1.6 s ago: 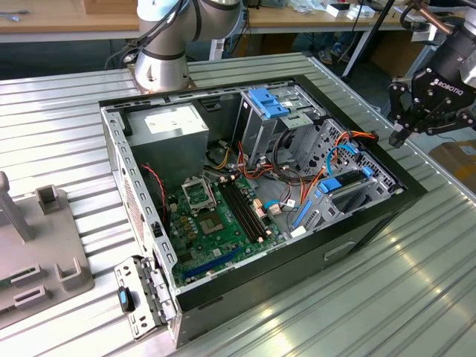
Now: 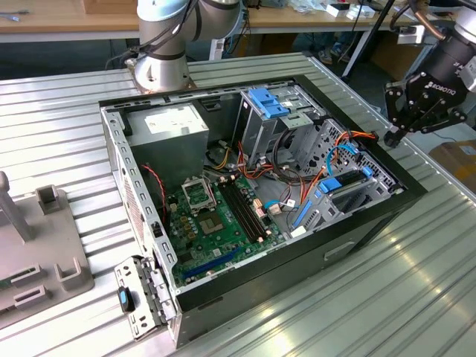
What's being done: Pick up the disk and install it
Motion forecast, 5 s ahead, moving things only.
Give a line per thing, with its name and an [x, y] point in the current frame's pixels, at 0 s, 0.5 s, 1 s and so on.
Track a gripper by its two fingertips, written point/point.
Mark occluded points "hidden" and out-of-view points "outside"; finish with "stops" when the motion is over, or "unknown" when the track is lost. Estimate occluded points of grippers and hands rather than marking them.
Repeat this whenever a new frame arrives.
gripper: [392, 141]/[392, 141] [389, 138]/[390, 138] [386, 137]/[387, 137] [386, 137]/[387, 137] [379, 135]/[393, 139] stops

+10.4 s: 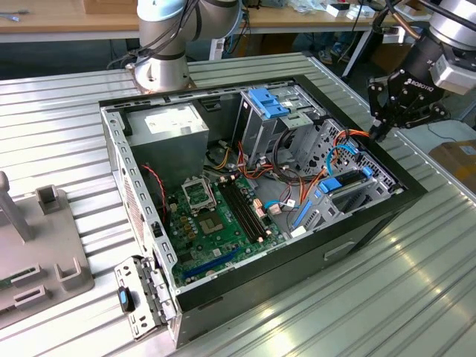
orange power cable with black connector: [350, 137] [349, 137] [348, 138] [346, 140] [344, 142] [343, 144] [343, 144] [344, 144] [342, 141] stops
gripper: [376, 134]/[379, 136] [375, 135]/[379, 137] [374, 136]/[377, 138] [370, 139]/[374, 140] [368, 141]/[372, 142] [367, 143]/[371, 144] [368, 144]/[371, 145] [368, 144]/[372, 145] [365, 140]/[368, 142] stops

